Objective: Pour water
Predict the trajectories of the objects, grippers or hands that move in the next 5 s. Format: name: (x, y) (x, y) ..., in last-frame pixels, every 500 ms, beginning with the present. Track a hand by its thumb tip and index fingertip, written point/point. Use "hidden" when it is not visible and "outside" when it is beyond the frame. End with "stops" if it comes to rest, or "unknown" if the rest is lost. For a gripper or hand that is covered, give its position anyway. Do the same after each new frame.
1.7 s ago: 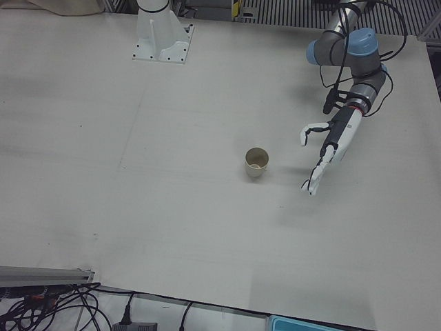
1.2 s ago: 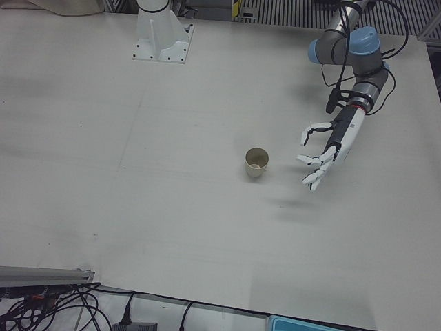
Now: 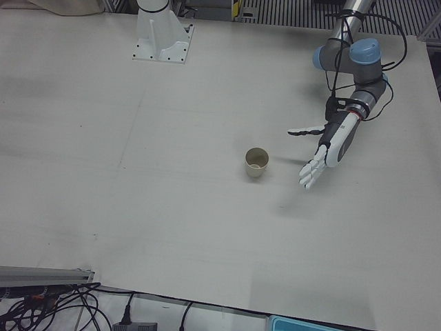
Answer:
white five-fingered robot hand: (288, 132)/(300, 175) (279, 136)/(286, 179) (270, 140)/(273, 182) (264, 143)/(263, 186) (260, 145)/(259, 188) (258, 144)/(257, 188) (256, 144)/(254, 185) (253, 144)/(251, 176) (250, 145)/(247, 167) (246, 144)/(243, 162) (240, 143)/(238, 162)

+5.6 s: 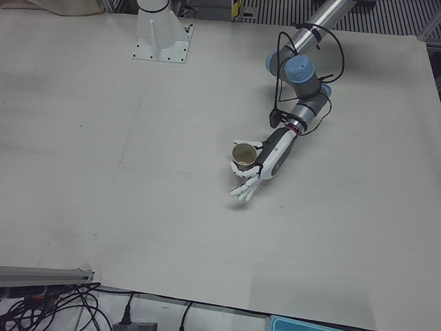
beige cup: (245, 158) (234, 147) (230, 143) (226, 139) (225, 138) (226, 138) (228, 139) (217, 139) (189, 138) (160, 137) (129, 134)
white five-fingered robot hand: (234, 141)/(232, 163) (224, 130)/(220, 153) (219, 125)/(216, 149) (214, 120)/(212, 146) (213, 119)/(211, 144) (214, 119)/(212, 145) (216, 119)/(215, 146) (207, 118)/(204, 146) (183, 117)/(176, 144) (158, 116)/(146, 142) (130, 114)/(114, 140)

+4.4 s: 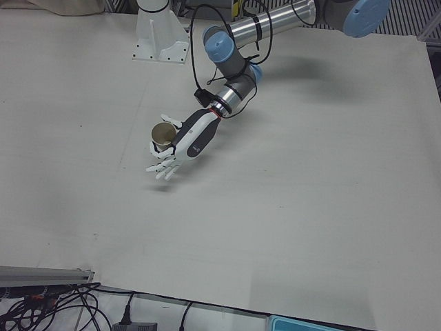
beige cup: (165, 137) (134, 134) (102, 132) (83, 130) (76, 130) (68, 129) (86, 133) (118, 141) (146, 150) (183, 165) (222, 182)
white five-fingered robot hand: (162, 116)/(152, 143) (134, 114)/(120, 140) (107, 113)/(87, 138) (89, 111)/(67, 136) (82, 109)/(59, 135) (74, 107)/(50, 134) (89, 109)/(68, 138) (118, 117)/(101, 147) (144, 125)/(130, 156) (177, 141)/(169, 173) (212, 157)/(209, 190)

